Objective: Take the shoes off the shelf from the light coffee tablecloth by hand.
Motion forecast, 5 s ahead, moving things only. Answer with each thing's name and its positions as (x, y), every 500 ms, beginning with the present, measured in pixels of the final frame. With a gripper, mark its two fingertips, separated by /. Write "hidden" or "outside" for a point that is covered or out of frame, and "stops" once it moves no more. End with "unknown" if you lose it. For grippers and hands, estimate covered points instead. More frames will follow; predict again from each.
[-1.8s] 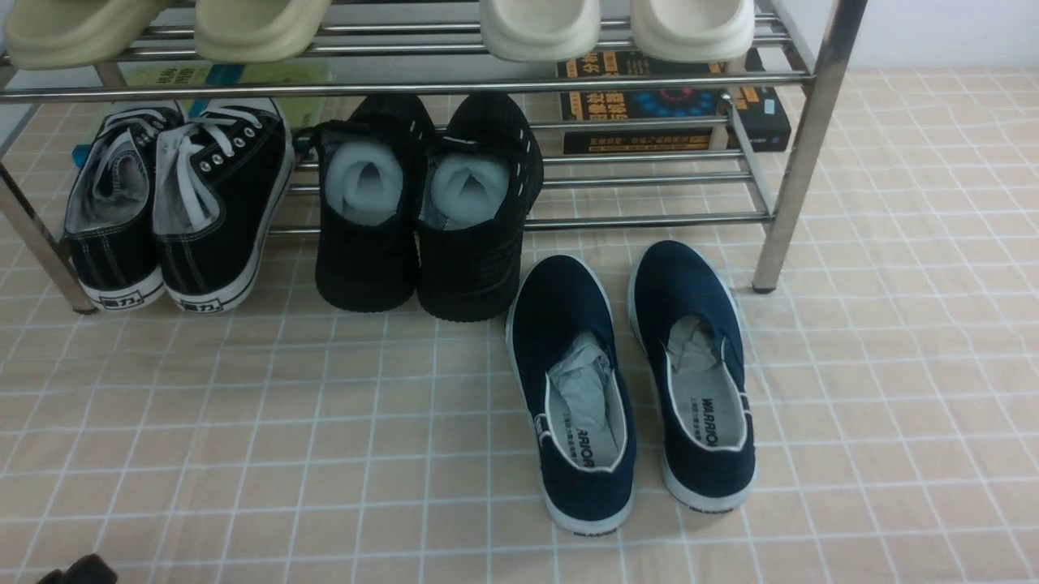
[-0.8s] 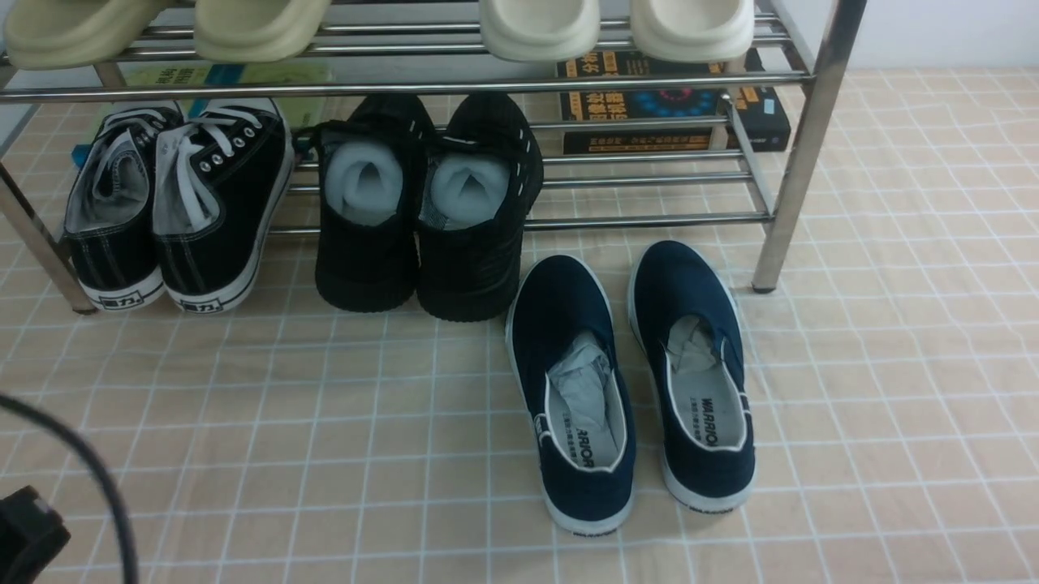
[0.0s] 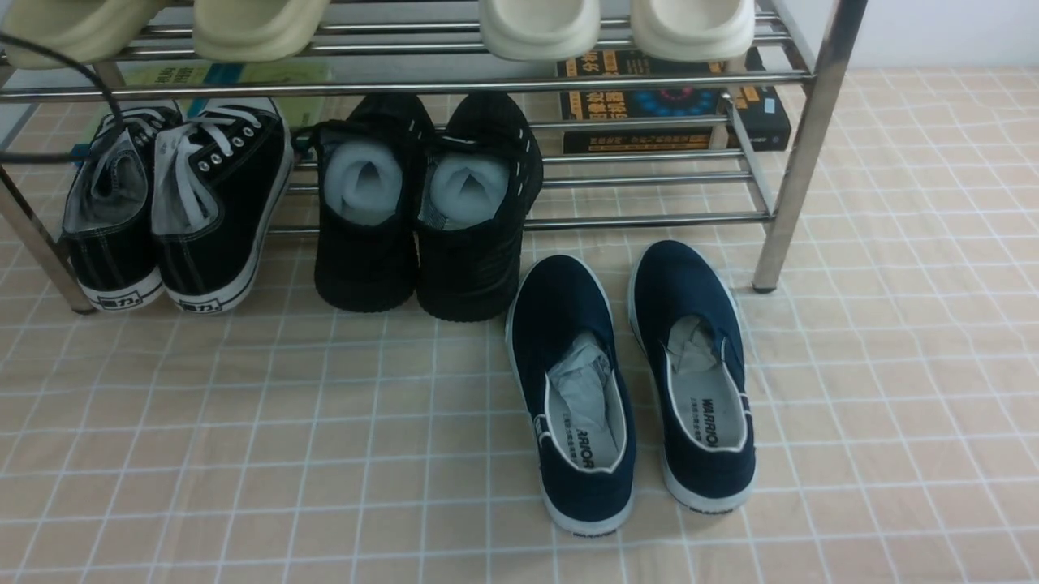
black canvas sneaker with white laces: (123, 204) (123, 204) (123, 204) (107, 222) (36, 279) (71, 414) (34, 338) (35, 359) (58, 420) (67, 438) (67, 438)
robot's left gripper: outside (43, 193)/(82, 176) (63, 235)/(113, 219) (59, 248)/(61, 248) outside outside outside outside outside outside (117, 345)/(118, 345)

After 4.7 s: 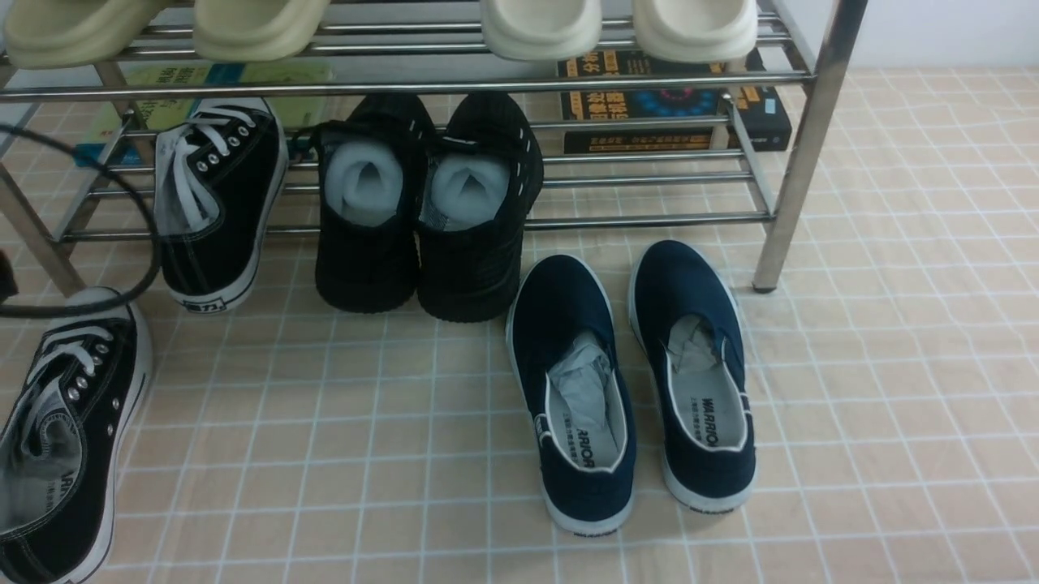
black canvas sneaker with white laces: (218, 203) (218, 203) (218, 203) (218, 203) (218, 203) (173, 204) (145, 313) (173, 372) (196, 410) (201, 422) (201, 422)
robot's left gripper: outside (187, 332)/(187, 332) (118, 261)/(119, 261) (143, 224)/(179, 209) (147, 223)/(187, 210) (136, 232)/(138, 232) (44, 258)/(46, 257) (109, 393)/(111, 392) (138, 428)/(141, 426) (58, 339)/(98, 325) (32, 496)/(32, 496)

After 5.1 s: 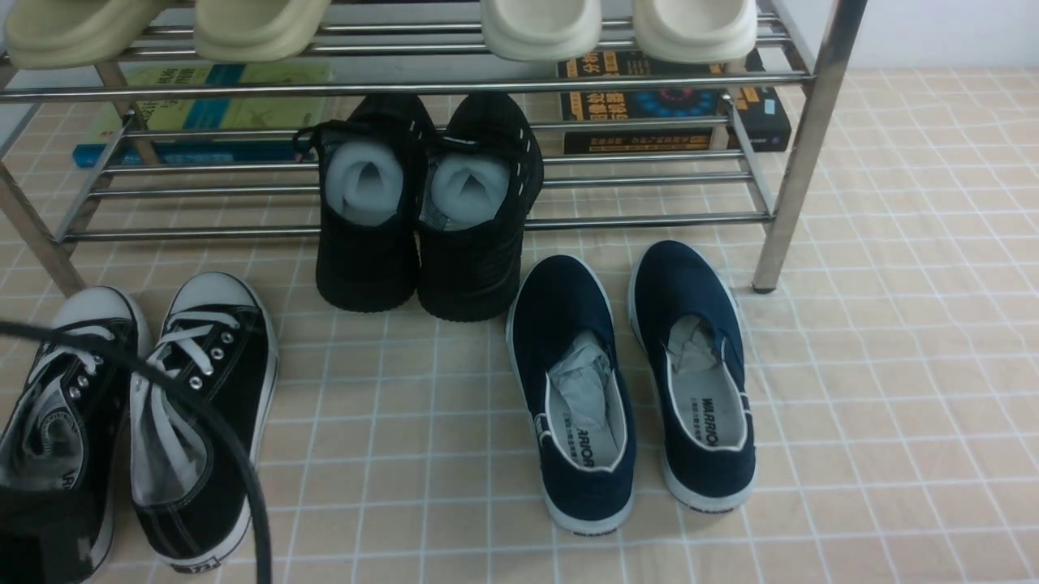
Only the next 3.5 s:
robot's left gripper: (67, 511)/(67, 511) (52, 544)/(52, 544) (16, 511)/(18, 511) outside outside outside stops

